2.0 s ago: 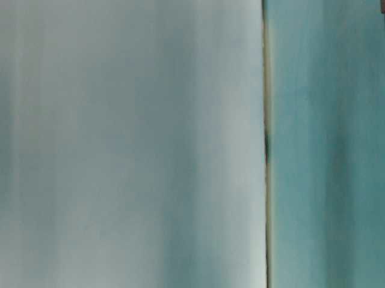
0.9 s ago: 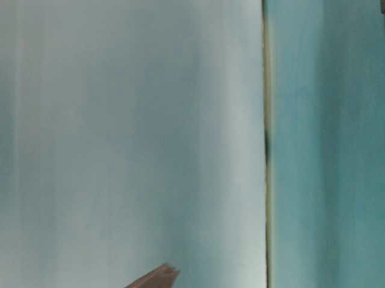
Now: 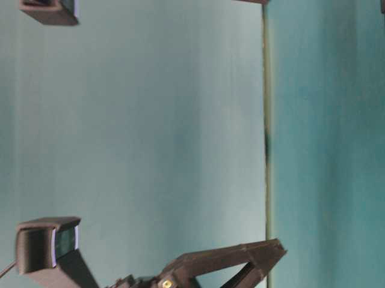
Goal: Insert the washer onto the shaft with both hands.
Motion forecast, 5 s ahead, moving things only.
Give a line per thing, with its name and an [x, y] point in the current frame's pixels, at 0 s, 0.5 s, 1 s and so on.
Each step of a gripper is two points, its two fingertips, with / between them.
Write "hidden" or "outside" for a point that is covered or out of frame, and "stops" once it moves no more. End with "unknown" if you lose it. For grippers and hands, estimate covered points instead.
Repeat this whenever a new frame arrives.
left gripper: [285, 250]/[279, 242] [315, 257]/[310, 249] [347, 255]/[327, 244] [379, 253]/[344, 239] [384, 256]/[361, 239] [384, 260]/[379, 242] [384, 259]/[384, 242] [384, 256]/[384, 241] [384, 253]/[384, 240] [384, 250]/[384, 239] [384, 246]/[384, 239]
right gripper: [268, 0]/[262, 0] [323, 0]/[316, 0] [338, 0]/[319, 8] [352, 0]/[321, 16] [366, 0]/[341, 16] [380, 0]/[366, 14] [384, 0]/[376, 12] [384, 0]/[379, 10] [384, 0]/[381, 8] stops

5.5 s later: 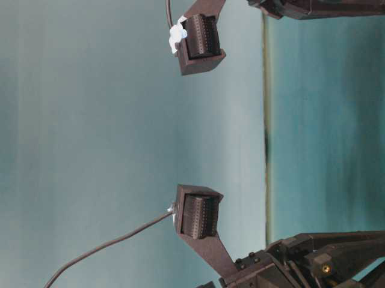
threaded metal shaft: hidden hidden [330, 45] [272, 54] [249, 64] [240, 83] [238, 95] [238, 104] [231, 108] [232, 110] [237, 108]
silver ring washer: hidden hidden [334, 227] [240, 197] [198, 179] [179, 161] [187, 152] [199, 149] [206, 144] [215, 133] [225, 125]
left gripper: [384, 242]/[384, 239] [384, 242]/[384, 239] [352, 230]/[345, 226] [248, 195]/[241, 193] [203, 174]/[199, 173] [182, 155]/[179, 155] [190, 144]/[187, 145] [203, 141]/[200, 142] [209, 136]/[206, 137] [219, 125]/[216, 126] [228, 116]/[226, 118]
right gripper: [384, 4]/[384, 7] [384, 4]/[384, 7] [353, 22]/[346, 22] [289, 38]/[282, 38] [268, 51]/[261, 52] [259, 73]/[253, 73] [258, 86]/[251, 86] [259, 95]/[252, 95] [252, 100]/[245, 100] [254, 103]/[247, 103] [259, 103]/[251, 103]

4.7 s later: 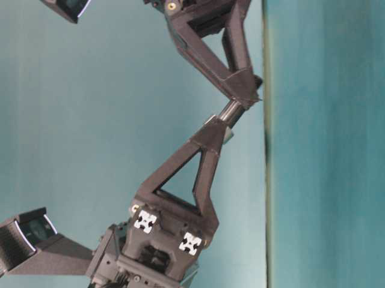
threaded metal shaft: [233, 110] [239, 108] [241, 110] [244, 110] [243, 111] [239, 113] [241, 112] stops
silver ring washer: [219, 129] [229, 123] [240, 117] [244, 115] stops
left gripper: [223, 121]/[220, 122] [233, 113]/[230, 116] [247, 106]/[243, 109] [250, 104]/[247, 107] [250, 104]/[246, 107] [254, 101]/[247, 105] [248, 116]/[241, 117] [245, 132]/[235, 132] [244, 144]/[233, 142] [245, 156]/[230, 155] [245, 160]/[230, 158]

